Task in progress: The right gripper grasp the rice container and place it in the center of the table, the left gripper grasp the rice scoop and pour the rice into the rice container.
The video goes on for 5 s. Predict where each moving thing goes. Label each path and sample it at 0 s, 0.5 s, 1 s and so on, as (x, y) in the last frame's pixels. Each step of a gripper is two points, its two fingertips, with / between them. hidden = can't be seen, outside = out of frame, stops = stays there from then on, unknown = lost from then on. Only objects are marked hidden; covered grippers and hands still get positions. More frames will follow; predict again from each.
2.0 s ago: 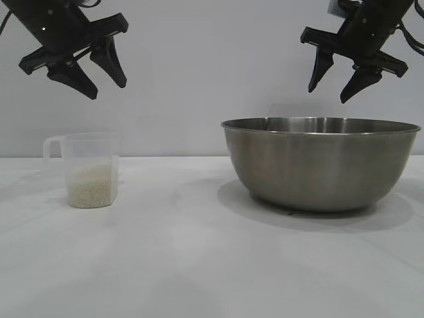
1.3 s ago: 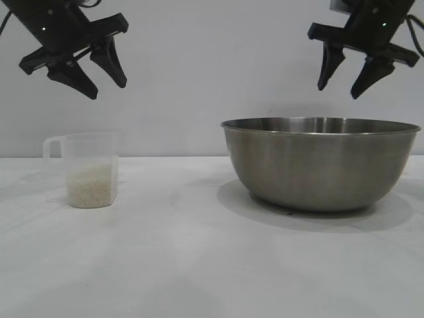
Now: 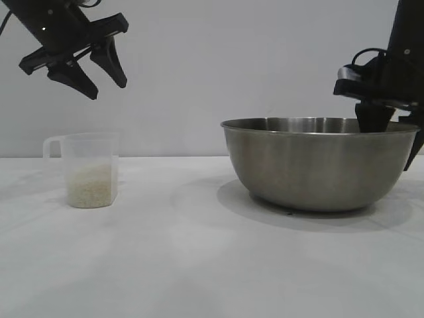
stainless steel bowl: (321, 164) (292, 166) (242, 168) stops
left gripper: (94, 99)/(123, 87) (94, 99)/(123, 87) (94, 99)/(123, 87) (96, 100)/(125, 88) (96, 100)/(125, 88) (96, 100)/(125, 88) (97, 101)/(126, 89) (97, 102)/(126, 89) (94, 99)/(124, 86) (58, 55)/(87, 43) (27, 19)/(57, 7)
right gripper: (373, 161)/(405, 170) (363, 162)/(373, 164) (318, 159)/(327, 162) (304, 161)/(344, 171) (342, 68)/(387, 77) outside outside outside outside outside outside

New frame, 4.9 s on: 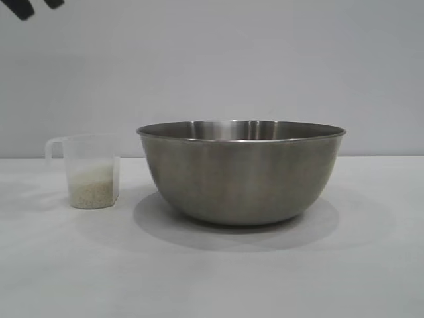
clear plastic measuring cup: (87, 170) (87, 170) (87, 170) (87, 170) (87, 170) (87, 170) (87, 170) (87, 170) (87, 170) (87, 170) (102, 171)
left gripper: (27, 19)/(57, 7) outside outside outside outside outside (20, 130)/(27, 150) (26, 137)/(38, 147) (42, 148)/(55, 147) (53, 152)/(66, 149) (72, 150)/(81, 152)

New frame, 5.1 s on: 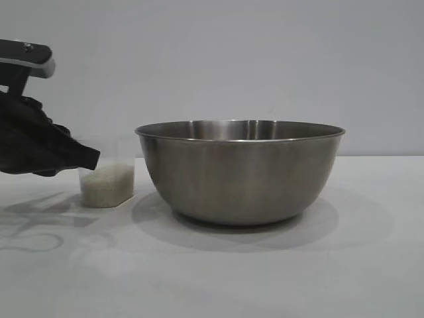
clear plastic measuring cup: (105, 171) (122, 167) (121, 131) (162, 56) (188, 49) (200, 49) (209, 57) (215, 67) (213, 68) (213, 68) (206, 64)
left gripper: (76, 150)/(83, 152) (98, 147)/(105, 152) (101, 104)/(107, 109) (144, 20)/(150, 25) (184, 7)/(188, 13) (216, 2)/(217, 10) (241, 8)/(239, 20) (250, 22)/(247, 33) (252, 25)/(248, 35) (254, 26)/(249, 36) (246, 23)/(242, 33)

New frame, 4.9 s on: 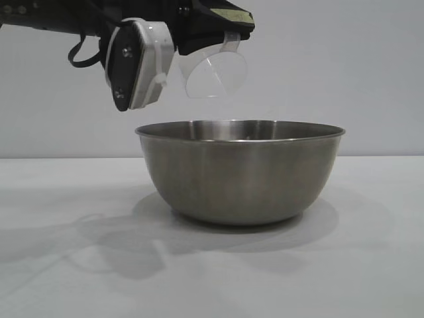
clear plastic measuring cup: (213, 68) (187, 51) (136, 53) (100, 85) (84, 123) (85, 158) (91, 169) (85, 169) (79, 169) stops
left gripper: (254, 26)/(249, 36) (222, 13)/(220, 23) (137, 12)/(142, 17) (102, 53)/(109, 59) (86, 96)/(94, 100) (80, 136)/(88, 141) (69, 143)/(88, 158) (48, 144)/(70, 155) (25, 126)/(36, 139) (22, 61)/(27, 96) (11, 56)/(41, 61)

